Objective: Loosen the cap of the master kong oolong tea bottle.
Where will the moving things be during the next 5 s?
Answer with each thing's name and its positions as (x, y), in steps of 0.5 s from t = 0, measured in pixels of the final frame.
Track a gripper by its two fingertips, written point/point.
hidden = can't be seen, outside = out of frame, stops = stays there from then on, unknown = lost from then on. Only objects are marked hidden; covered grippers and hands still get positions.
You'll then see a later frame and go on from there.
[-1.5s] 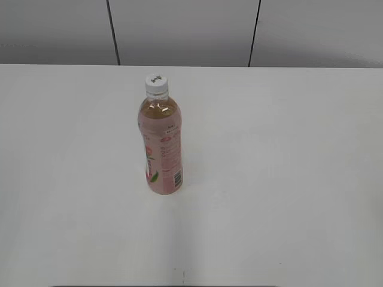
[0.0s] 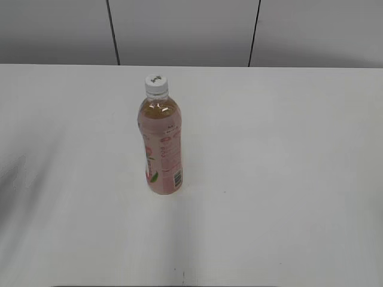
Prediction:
robot's left gripper: outside (68, 108)/(86, 122) (106, 149)/(123, 171) (134, 145)/(150, 170) (140, 139)/(158, 159) (148, 138)/(168, 158) (152, 128)/(173, 146) (165, 128)/(185, 146) (172, 129)/(186, 141) (173, 129)/(186, 141) (175, 131)/(188, 144)

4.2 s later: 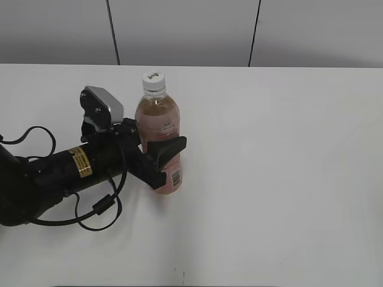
pink-labelled tea bottle: (160, 139) (161, 140) (161, 140) (156, 130) (152, 125) stops
white bottle cap: (154, 81) (156, 82) (159, 82) (167, 74) (174, 77) (176, 80) (177, 81) (178, 83) stops
robot's left gripper: (173, 129)/(186, 141) (174, 130)/(187, 143) (174, 130)/(187, 143) (169, 119)/(182, 134) (165, 116)/(177, 135) stops
robot's right gripper: outside outside outside (353, 78)/(373, 82) (252, 59)/(273, 67) (184, 42)/(207, 62) (174, 56)/(197, 78) (171, 70)/(194, 89) (168, 66)/(191, 86) (163, 73)/(186, 93) (168, 79)/(184, 92)

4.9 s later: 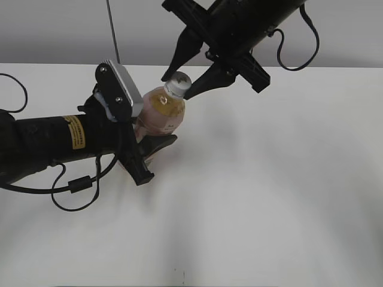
pink-labelled tea bottle: (152, 125) (153, 126) (153, 126) (151, 126) (152, 122) (156, 115) (163, 96) (167, 111) (170, 138) (170, 140) (170, 141)
white bottle cap: (179, 83) (181, 86) (181, 87) (179, 84) (172, 76) (188, 53) (240, 53) (271, 107) (282, 163) (282, 167) (282, 167)
robot's left gripper: (165, 114)/(176, 134) (166, 115)/(176, 135) (166, 115)/(176, 135) (165, 116)/(175, 136) (165, 112)/(175, 131) (168, 105)/(179, 125) (177, 81)/(191, 96) (182, 112)/(195, 127) (182, 125)/(195, 139) (183, 129)/(195, 143) (184, 129)/(197, 145)
robot's right gripper: (167, 79)/(184, 92) (171, 85)/(187, 92) (177, 93)/(184, 84) (185, 95)/(176, 78) (175, 84)/(159, 68) (184, 67)/(169, 48) (236, 29)/(237, 14) (287, 132)/(296, 126) (279, 167)/(288, 162) (275, 174)/(288, 167) (270, 175)/(291, 165)

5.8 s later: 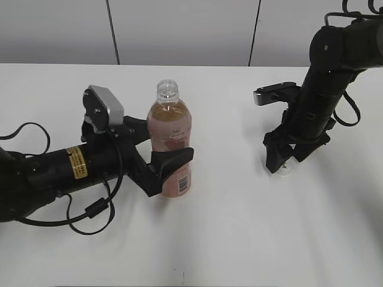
robot's left gripper: (174, 131)/(191, 151) (156, 147)/(172, 165) (115, 145)/(136, 158) (18, 111)/(44, 108) outside/(20, 119) outside outside outside outside stops
robot's right gripper: (272, 171)/(293, 161) (272, 172)/(294, 162) (283, 157)/(307, 149) (289, 154)/(314, 147) (293, 159)/(319, 154) (322, 165)/(353, 160) outside outside outside stops

